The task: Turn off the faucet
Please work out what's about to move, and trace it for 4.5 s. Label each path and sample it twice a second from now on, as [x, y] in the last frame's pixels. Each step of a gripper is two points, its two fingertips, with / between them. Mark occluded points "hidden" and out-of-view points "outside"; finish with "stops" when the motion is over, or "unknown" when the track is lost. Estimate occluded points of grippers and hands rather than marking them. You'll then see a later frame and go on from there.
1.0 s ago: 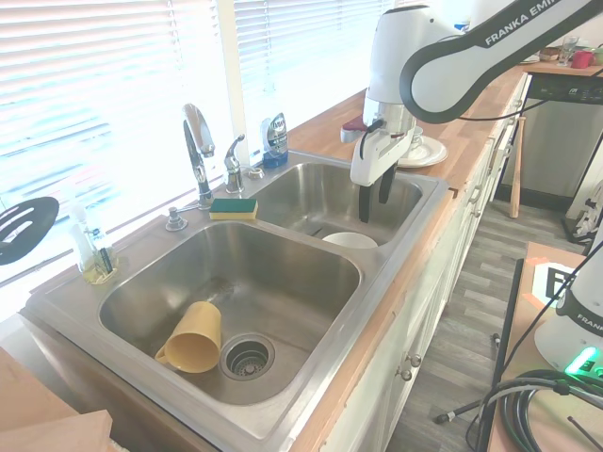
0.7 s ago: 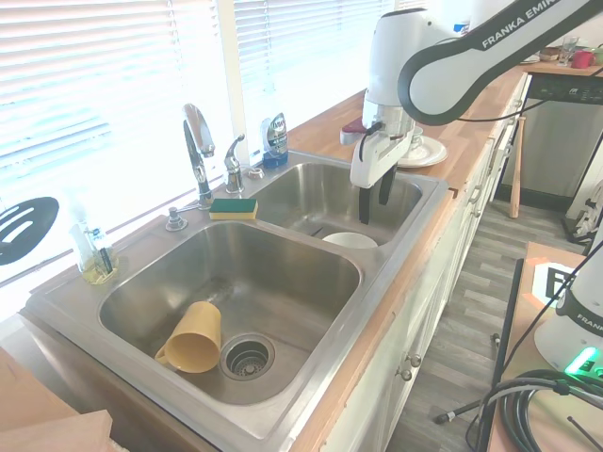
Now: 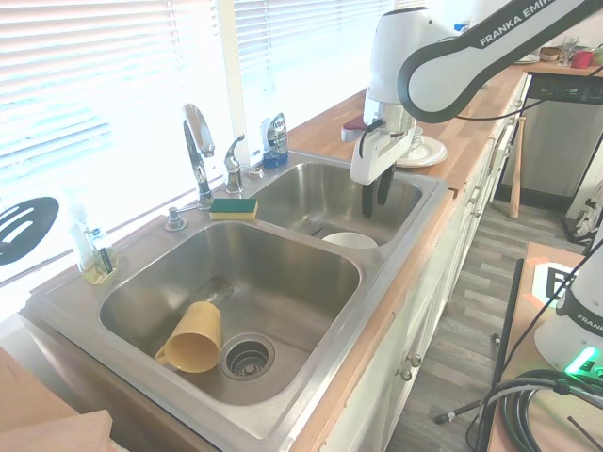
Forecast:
robot gripper: [367, 218]/[381, 204] [364, 208]/[371, 202] [314, 175]/[318, 173] [282, 154]/[286, 152] [252, 136]/[256, 134] [236, 132]/[239, 130] [234, 143]/[238, 141] [244, 153]/[248, 151] [259, 157]/[263, 155] [276, 167]/[280, 165]

